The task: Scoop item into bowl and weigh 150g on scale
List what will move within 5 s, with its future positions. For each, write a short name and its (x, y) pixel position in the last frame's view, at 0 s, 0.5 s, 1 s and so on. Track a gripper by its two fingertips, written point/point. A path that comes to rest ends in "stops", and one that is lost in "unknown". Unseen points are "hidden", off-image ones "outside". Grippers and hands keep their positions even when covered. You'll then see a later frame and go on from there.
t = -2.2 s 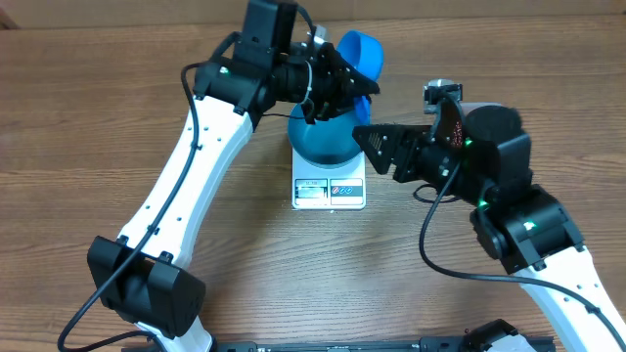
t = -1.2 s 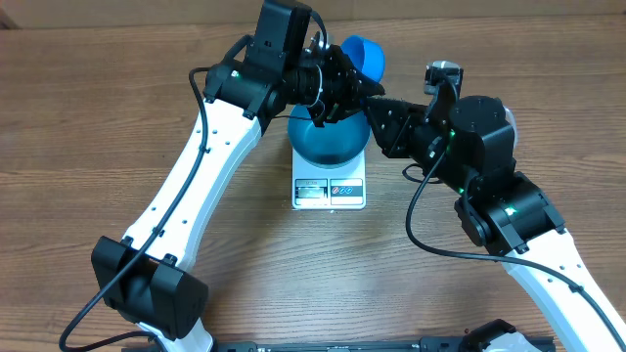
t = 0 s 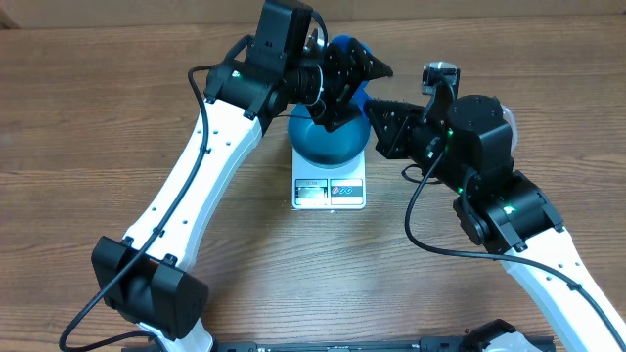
blue plastic scoop: (352, 67) (388, 65) (374, 68) (342, 66) (340, 62) (343, 63) (346, 69) (364, 76) (409, 86) (475, 114) (505, 118)
robot's left gripper: (363, 107)/(390, 70) (327, 79)/(362, 53) (311, 63)/(315, 60) (338, 67)/(341, 64) (342, 76)/(345, 74) (344, 78)/(347, 76) (352, 82)/(354, 81) (352, 84)/(355, 81) (306, 77)/(311, 74) (227, 114)/(255, 101) (208, 120)/(255, 100)
robot's right gripper: (370, 107)/(370, 107) (402, 105)/(402, 105) (392, 94)/(392, 94) (371, 90)/(371, 90) (375, 72)/(375, 72) (376, 64)/(376, 64) (380, 57)/(380, 57) (388, 51)/(388, 51) (438, 77)/(439, 77) (498, 97)/(498, 97) (500, 91)/(500, 91)

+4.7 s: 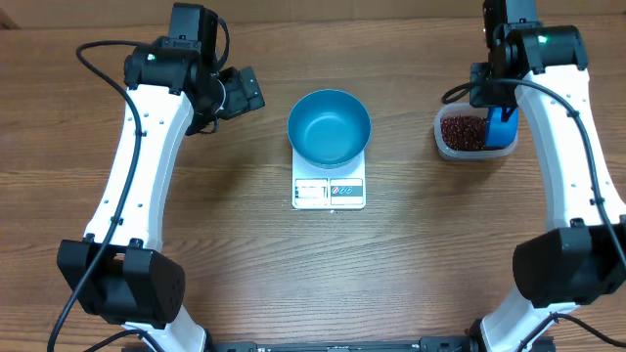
robot's right gripper: (498, 96)/(498, 96) (495, 93)/(495, 93) (490, 101)/(490, 101) (481, 99)/(482, 99) (489, 106)/(489, 106) (495, 109)/(495, 109) (487, 132)/(490, 133) (485, 128)/(499, 128) (483, 125)/(488, 126) (482, 122)/(482, 122) (482, 121)/(482, 121)

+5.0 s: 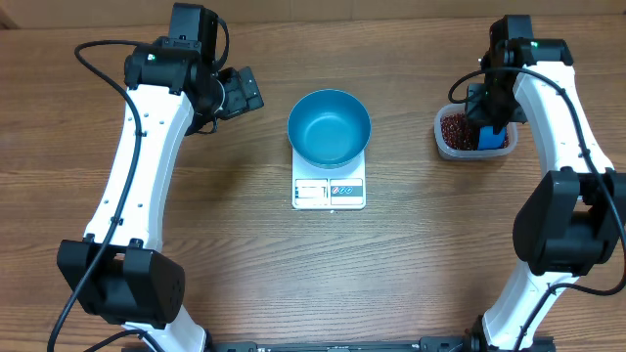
robot's left gripper: (208, 120)/(255, 100) (212, 103)/(257, 83) (257, 107)/(258, 107) (317, 141)/(317, 141) (350, 171)/(350, 171) (340, 179)/(341, 179) (340, 179)/(341, 179) (344, 181)/(344, 181) (342, 186)/(342, 186) stops

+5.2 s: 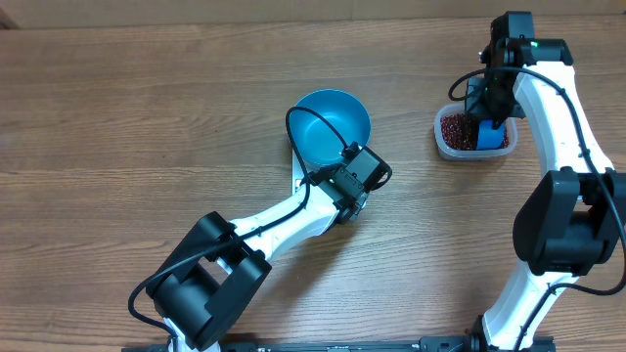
robot's left gripper: (337, 188)/(337, 188) (335, 189)/(335, 189) (335, 190)/(335, 190) (335, 190)/(335, 190) (335, 190)/(335, 190) (337, 176)/(337, 176) (320, 195)/(320, 196) (320, 198)/(320, 198) (322, 193)/(322, 193) (319, 188)/(319, 188) (315, 182)/(315, 182)

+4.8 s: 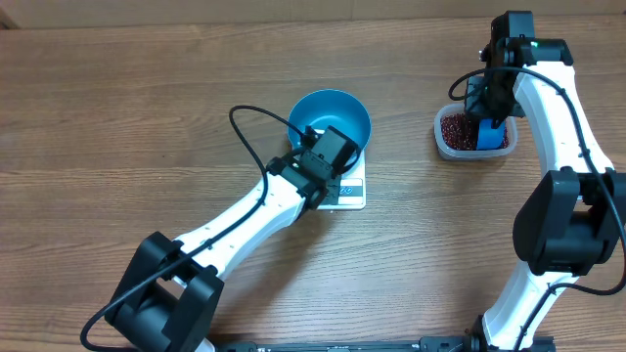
robot's left gripper: (314, 181)/(314, 181) (320, 187)/(320, 187) (323, 172)/(324, 172) (289, 160)/(289, 160) (291, 163)/(292, 163) (308, 203)/(310, 203) (299, 200)/(321, 204) (290, 201)/(332, 208) stops
robot's right gripper: (480, 113)/(481, 113) (479, 110)/(481, 110) (483, 110)/(483, 110) (482, 116)/(487, 116) (483, 122)/(483, 122) (482, 123)/(482, 123) (482, 123)/(482, 123) (482, 123)/(482, 123) (483, 123)/(483, 123) (488, 124)/(489, 124) (490, 125)/(490, 125)

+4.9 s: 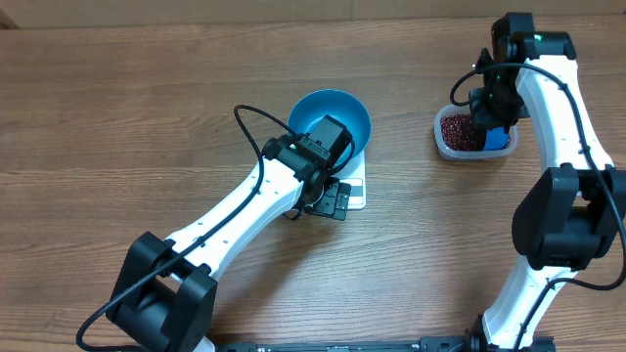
blue plastic scoop: (497, 131) (500, 129) (501, 121) (501, 118) (497, 123) (490, 130) (484, 133) (485, 133) (487, 132) (484, 132) (481, 132)
robot's right gripper: (489, 125)/(489, 125) (493, 119)/(493, 119) (490, 113)/(490, 113) (490, 111)/(490, 111) (486, 113)/(486, 113) (471, 126)/(471, 126) (462, 130)/(462, 130) (469, 126)/(469, 126) (472, 125)/(472, 125) (473, 125)/(473, 125) (468, 122)/(468, 122)

